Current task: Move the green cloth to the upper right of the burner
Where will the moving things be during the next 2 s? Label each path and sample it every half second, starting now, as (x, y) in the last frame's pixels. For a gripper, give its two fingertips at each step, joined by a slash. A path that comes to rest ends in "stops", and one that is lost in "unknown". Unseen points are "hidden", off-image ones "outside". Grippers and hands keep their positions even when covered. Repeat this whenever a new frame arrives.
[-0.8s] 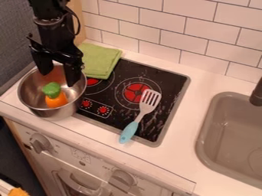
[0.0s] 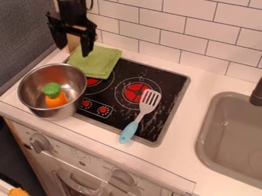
green cloth: (95, 61) (95, 60) (104, 63) (141, 73) (163, 79)
black robot gripper: (61, 48)/(86, 56) (68, 58)/(90, 65) (81, 65)/(103, 72) (119, 72)/(141, 81) (139, 77)/(162, 87)

